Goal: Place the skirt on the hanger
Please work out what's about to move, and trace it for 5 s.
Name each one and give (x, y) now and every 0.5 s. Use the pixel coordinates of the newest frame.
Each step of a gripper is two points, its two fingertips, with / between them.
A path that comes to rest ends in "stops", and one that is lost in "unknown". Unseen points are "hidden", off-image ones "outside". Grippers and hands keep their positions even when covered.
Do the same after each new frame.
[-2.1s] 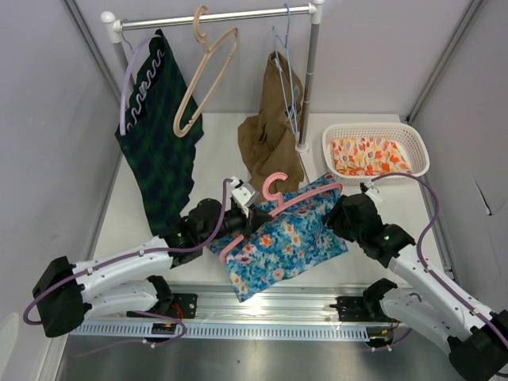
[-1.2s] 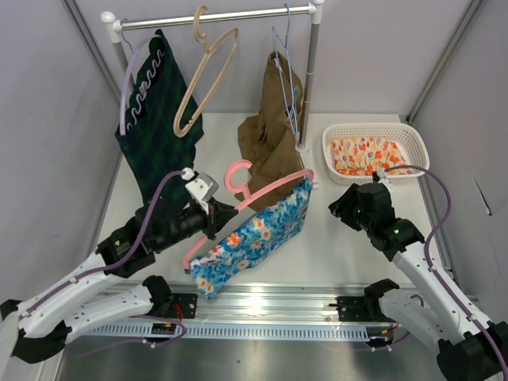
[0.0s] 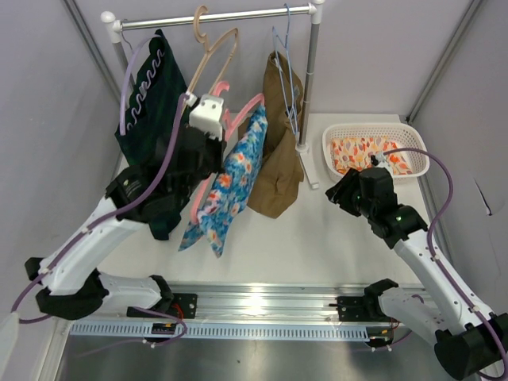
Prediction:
pink hanger: (227, 148) (238, 105) (239, 79) (246, 64) (251, 61) (252, 62) (253, 63) (252, 66) (255, 68) stops
blue floral skirt: (230, 182) (240, 135) (242, 113) (250, 101) (254, 98) (252, 96) (252, 97) (245, 105) (252, 102) stops
robot's left gripper: (223, 142)/(223, 142) (239, 92)/(239, 92) (239, 69)/(239, 69) (243, 54)/(243, 54) (248, 54)/(248, 54) (252, 56)/(252, 56) (253, 57)/(255, 58) (235, 51)/(255, 56) (206, 92)/(230, 98) (215, 176)/(231, 183) (218, 191)/(233, 198)
robot's right gripper: (328, 191)/(340, 198) (326, 178)/(339, 185) (323, 169)/(336, 174) (319, 163)/(332, 168) (316, 160)/(328, 165) (314, 163)/(325, 168) (313, 164)/(325, 168) (314, 165)/(326, 169) (338, 158)/(351, 166) (350, 138)/(365, 147) (339, 170)/(357, 176)

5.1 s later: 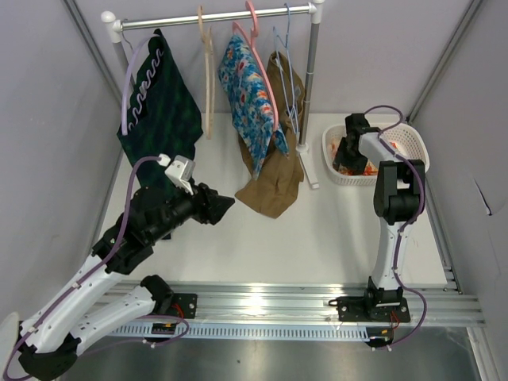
orange floral skirt: (369, 156) (370, 156) (368, 139) (390, 140) (370, 177) (369, 181) (363, 191) (366, 189) (362, 191) (346, 201) (314, 222)
robot's left gripper: (218, 192)/(234, 199) (220, 193)/(235, 200) (222, 195)/(237, 202) (230, 198)/(244, 206) (295, 197)/(304, 210) (339, 181)/(350, 193) (352, 179)/(362, 191) (349, 177)/(360, 189) (355, 184)/(357, 185) (332, 183)/(332, 183) (279, 222)/(279, 222)
robot's right gripper: (340, 171)/(354, 175) (357, 164)/(357, 164) (381, 115)/(381, 115) (402, 111)/(402, 111) (386, 137)/(386, 137) (378, 153)/(378, 153) (372, 159)/(372, 159) (372, 159)/(372, 159) (371, 159)/(371, 159) (361, 170)/(361, 170) (313, 211)/(314, 211)

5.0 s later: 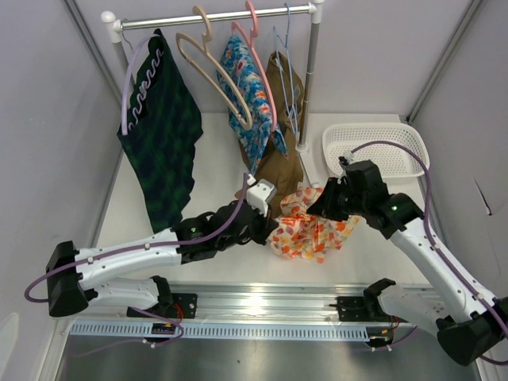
orange floral skirt: (310, 225) (297, 228) (293, 228) (290, 230) (290, 232) (292, 233) (293, 232) (285, 219) (275, 170) (278, 182) (280, 198)
robot's left gripper: (276, 223)/(276, 223) (251, 240)/(251, 240) (243, 231)/(243, 231) (238, 226)/(238, 226) (234, 229)/(234, 229) (234, 230)/(234, 230) (234, 230)/(234, 230) (233, 204)/(233, 204) (220, 134)/(220, 134) (222, 166)/(222, 166) (225, 219)/(225, 219)
robot's right gripper: (312, 211)/(313, 211) (321, 227)/(335, 230) (324, 229)/(342, 233) (315, 236)/(333, 241) (307, 253)/(322, 263) (311, 255)/(324, 265) (309, 268)/(317, 273) (321, 211)/(321, 211) (344, 139)/(344, 139) (338, 166)/(338, 166) (335, 227)/(335, 227)

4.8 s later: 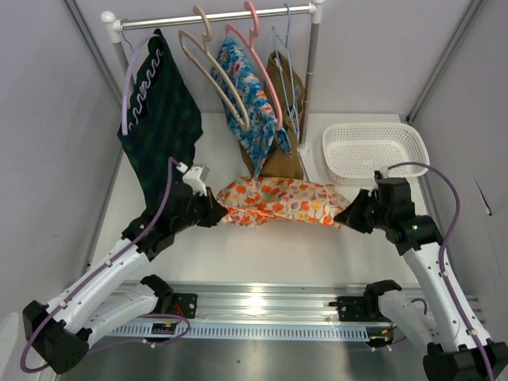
orange floral skirt: (279, 202) (280, 191) (282, 174) (280, 205) (276, 222) (279, 235) (283, 237) (282, 234) (282, 230) stops
robot's left gripper: (226, 210)/(226, 210) (226, 175)/(226, 175) (227, 137)/(227, 137) (224, 214)/(224, 214) (226, 247)/(227, 247) (217, 249)/(229, 247) (213, 242)/(229, 239) (218, 227)/(227, 223) (223, 194)/(230, 191) (197, 153)/(214, 149) (187, 84)/(207, 75)
robot's right gripper: (337, 218)/(337, 218) (336, 170)/(336, 170) (341, 131)/(341, 131) (331, 216)/(331, 216) (329, 249)/(329, 249) (336, 256)/(336, 256) (331, 240)/(345, 248) (329, 216)/(342, 225) (329, 211)/(341, 220) (329, 206)/(341, 215) (329, 203)/(341, 211)

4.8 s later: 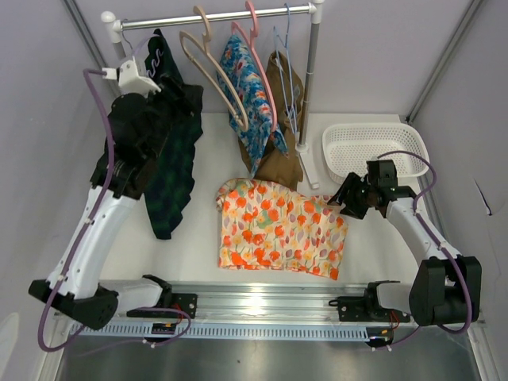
beige hanger: (214, 72) (214, 72) (214, 72) (211, 72) (209, 72) (207, 69) (205, 67) (198, 73) (194, 101) (193, 152) (216, 216)
robot's left gripper: (181, 95)/(201, 87) (202, 64)/(224, 55) (208, 68)/(229, 62) (207, 73)/(219, 70) (206, 69)/(211, 69) (205, 63)/(205, 63) (204, 58)/(204, 58) (196, 66)/(196, 66) (193, 88)/(193, 88) (184, 150)/(184, 150) (207, 211)/(207, 211)

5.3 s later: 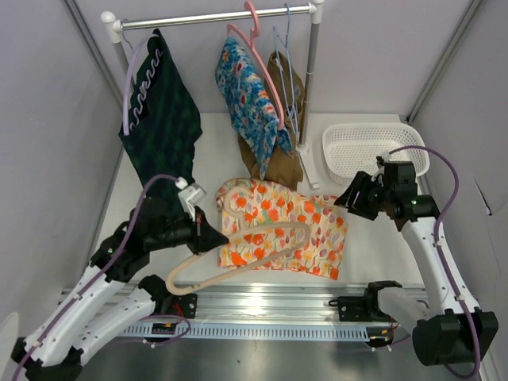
beige hanger: (238, 247) (274, 266) (287, 272) (288, 271) (289, 271) (289, 268) (288, 266) (288, 265) (290, 261) (289, 254) (290, 248)
robot's left gripper: (228, 239)/(228, 239) (265, 258)/(265, 258) (277, 264)/(277, 264) (275, 261)/(275, 261) (276, 261)/(276, 261) (274, 257)/(274, 257) (274, 257)/(274, 257) (274, 257)/(274, 257) (275, 254)/(275, 254) (275, 245)/(275, 245) (274, 241)/(274, 241)
robot's right gripper: (336, 202)/(349, 209) (337, 210)/(349, 216) (331, 225)/(342, 229) (333, 244)/(340, 247) (330, 265)/(336, 267) (327, 271)/(337, 274) (326, 271)/(340, 275) (325, 272)/(339, 276) (331, 262)/(331, 262) (335, 247)/(335, 247) (342, 236)/(342, 237)

